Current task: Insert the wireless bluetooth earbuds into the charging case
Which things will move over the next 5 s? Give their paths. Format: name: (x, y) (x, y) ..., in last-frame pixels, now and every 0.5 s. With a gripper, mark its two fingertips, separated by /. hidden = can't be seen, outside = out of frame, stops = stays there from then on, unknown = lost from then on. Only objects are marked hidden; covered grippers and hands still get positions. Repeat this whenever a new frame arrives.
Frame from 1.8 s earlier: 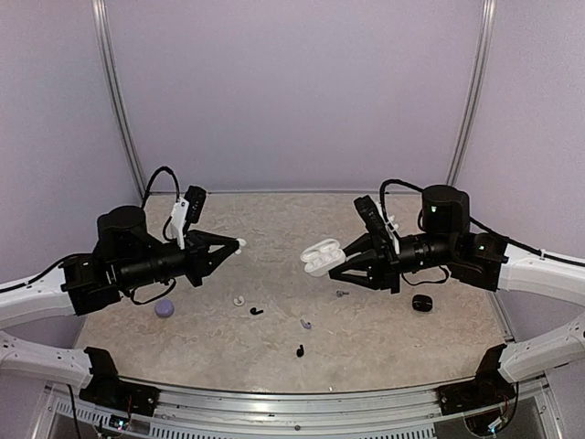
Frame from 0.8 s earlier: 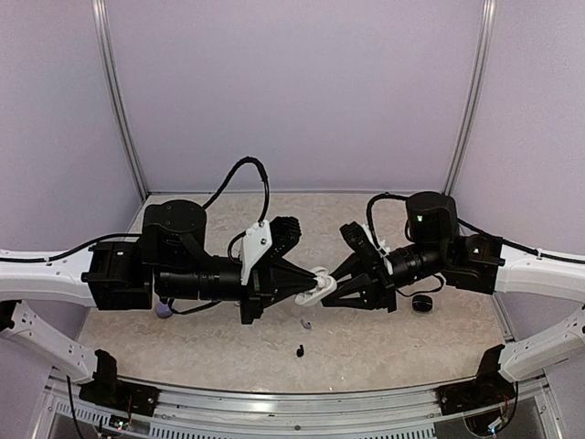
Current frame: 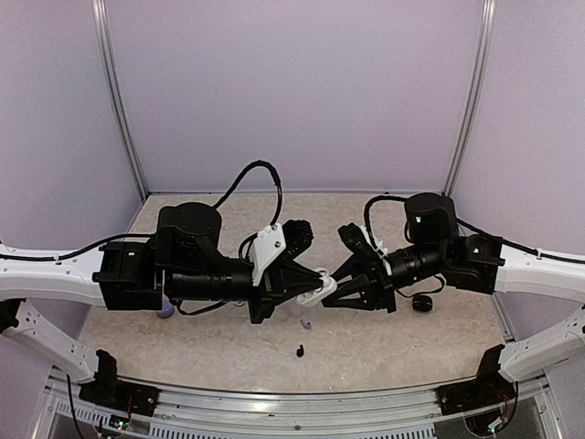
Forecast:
white charging case: (316, 287) (316, 288) (316, 281) stops
white earbud: (324, 284) (324, 285) (312, 282) (306, 281) (307, 281) (307, 280) (306, 279) (307, 279) (309, 282) stops
robot's left gripper: (320, 281)/(320, 283) (320, 282)/(321, 284) (306, 275)/(307, 277) (300, 279)/(301, 281) (302, 280)/(303, 282) (304, 278)/(305, 283) (294, 270)/(298, 280) (300, 278)/(302, 284) (303, 285)/(304, 287) (304, 283)/(305, 288) (270, 250)/(276, 264)
robot's right gripper: (323, 302)/(320, 292) (324, 303)/(321, 293) (323, 296)/(320, 286) (322, 291)/(320, 281) (322, 291)/(320, 281) (323, 290)/(321, 280) (323, 287)/(320, 277) (323, 288)/(321, 278) stops

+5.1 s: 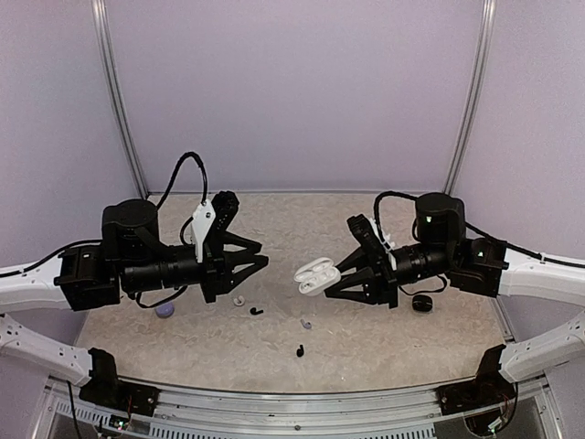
white charging case: (317, 276) (320, 272) (322, 273) (323, 274) (325, 272) stops
white earbud: (239, 301) (239, 301) hidden (239, 299) (241, 302) hidden (250, 307) (250, 307) (251, 309) (254, 318) (254, 320)
black earbud: (256, 311) (256, 311) (256, 311) (256, 311) (256, 311) hidden (261, 313) (261, 313) (261, 314) (267, 317) (267, 317)
robot's left gripper: (260, 248)/(267, 260) (233, 282)/(242, 287) (239, 300)/(246, 306) (230, 294)/(243, 301) (234, 301)/(247, 305) (259, 313)/(268, 316) (244, 266)/(251, 269) (242, 290)/(247, 293) (247, 301)/(252, 304) (250, 308)/(256, 313) (250, 308)/(257, 314)

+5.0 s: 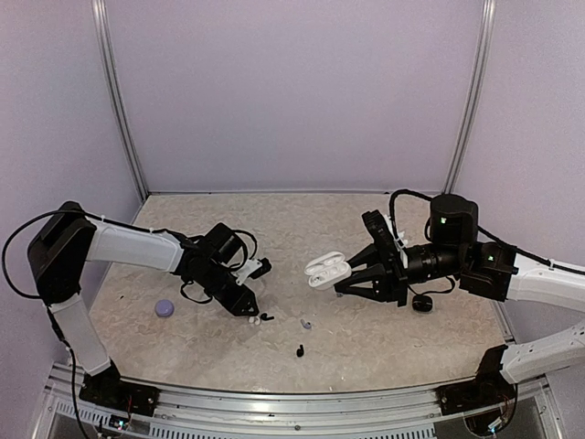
white charging case: (328, 271) (328, 271) (328, 271) (328, 267) (327, 253) (328, 249) (329, 249) (331, 249) (332, 249) stops
white earbud: (319, 279) (319, 279) (319, 280) (319, 276) (318, 259) (319, 254) (320, 254) (322, 255) (323, 255) stops
white earbud: (254, 320) (254, 320) (252, 323) (251, 309) (253, 247) (237, 278) (222, 302) (222, 306) (223, 309) (224, 311) (227, 305)
robot's left gripper: (250, 308)/(257, 314) (250, 310)/(258, 317) (254, 316)/(258, 320) (250, 315)/(252, 317) (249, 238)/(249, 238) (224, 289)/(224, 289) (216, 301)/(217, 301) (211, 302)/(215, 300) (214, 305)/(218, 303) (220, 308)/(225, 306) (225, 307)/(227, 306)
robot's right gripper: (337, 285)/(335, 275) (337, 285)/(335, 275) (337, 285)/(335, 275) (337, 285)/(336, 275) (334, 267)/(335, 258) (334, 265)/(336, 256) (335, 263)/(337, 255) (337, 263)/(339, 254) (338, 265)/(340, 256) (340, 264)/(342, 255) (342, 262)/(344, 253)

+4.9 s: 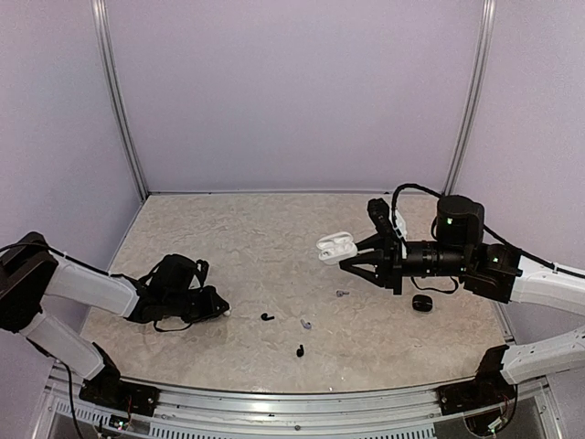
white charging case: (336, 248) (337, 248) (327, 261) (319, 273) (316, 278) (315, 280) (315, 279) (314, 278) (315, 281) (316, 281) (316, 274)
white earbud: (327, 253) (328, 253) (318, 268) (310, 282) (307, 288) (306, 289) (306, 287) (306, 286) (308, 289) (309, 289) (308, 282)
white earbud: (227, 311) (228, 280) (286, 265) (317, 269) (325, 274) (326, 277) (324, 278) (323, 278) (324, 281) (324, 281) (324, 273)
robot's left gripper: (225, 308)/(228, 307) (227, 278)/(229, 278) (276, 233)/(276, 235) (318, 268)/(319, 270) (322, 269)/(323, 272) (325, 273)/(327, 279) (317, 254)/(321, 265) (317, 264)/(319, 269) (321, 273)/(321, 273) (321, 270)/(323, 275) (276, 231)/(291, 281)
robot's right gripper: (342, 262)/(344, 254) (343, 263)/(345, 254) (334, 280)/(334, 271) (325, 290)/(323, 281) (323, 293)/(321, 283) (324, 297)/(322, 288) (323, 293)/(321, 284) (323, 293)/(321, 284) (323, 295)/(322, 285) (325, 296)/(323, 287) (324, 289)/(323, 279)

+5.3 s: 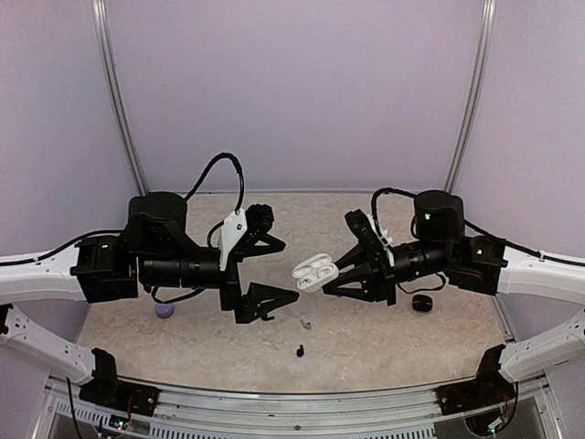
white charging case: (315, 273) (316, 273) (317, 275) (319, 262) (315, 238) (296, 232) (296, 245) (302, 253) stops
round purple charging case: (164, 308) (164, 308) (164, 308) hidden (164, 308) (164, 308) (164, 308) (164, 308) (164, 308) (165, 308) (176, 306)
robot's left gripper: (284, 247)/(297, 296) (304, 271)/(312, 324) (305, 270)/(312, 326) (299, 261)/(316, 319) (222, 200)/(257, 213) (204, 222)/(237, 218) (166, 285)/(198, 266) (144, 312)/(169, 290) (148, 315)/(169, 298) (153, 315)/(172, 302) (164, 306)/(180, 298)
robot's right gripper: (324, 289)/(322, 279) (324, 287)/(322, 277) (324, 286)/(322, 276) (326, 275)/(325, 267) (324, 245)/(327, 243) (299, 236)/(302, 236) (296, 249)/(302, 249) (302, 251)/(315, 250) (309, 237)/(324, 235) (312, 223)/(327, 220) (315, 221)/(329, 217)

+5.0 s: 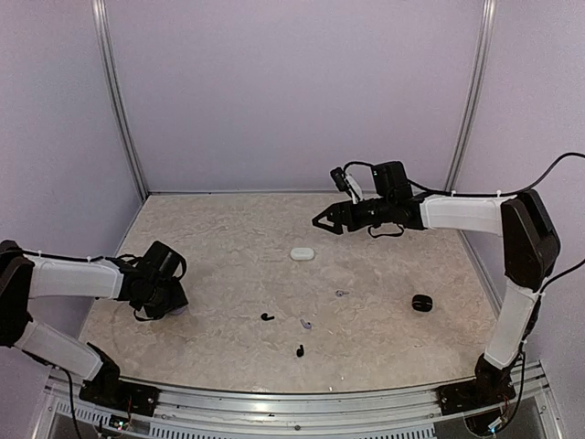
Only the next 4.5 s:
round purple charging case: (176, 305) (230, 263) (264, 227) (271, 224) (271, 222) (287, 224) (292, 242) (299, 259) stops
robot's left gripper: (167, 306)/(183, 299) (222, 259)/(237, 255) (255, 222)/(268, 216) (266, 222)/(279, 215) (265, 221)/(279, 213) (246, 217)/(269, 202) (248, 241)/(257, 243) (278, 252)/(288, 263) (289, 257)/(301, 266) (295, 264)/(306, 272)
robot's right gripper: (315, 222)/(329, 218) (321, 237)/(330, 233) (290, 236)/(300, 228) (273, 231)/(283, 224) (273, 229)/(278, 225) (286, 234)/(290, 228) (299, 246)/(302, 235) (298, 273)/(299, 262) (302, 270)/(304, 259) (305, 270)/(306, 260)

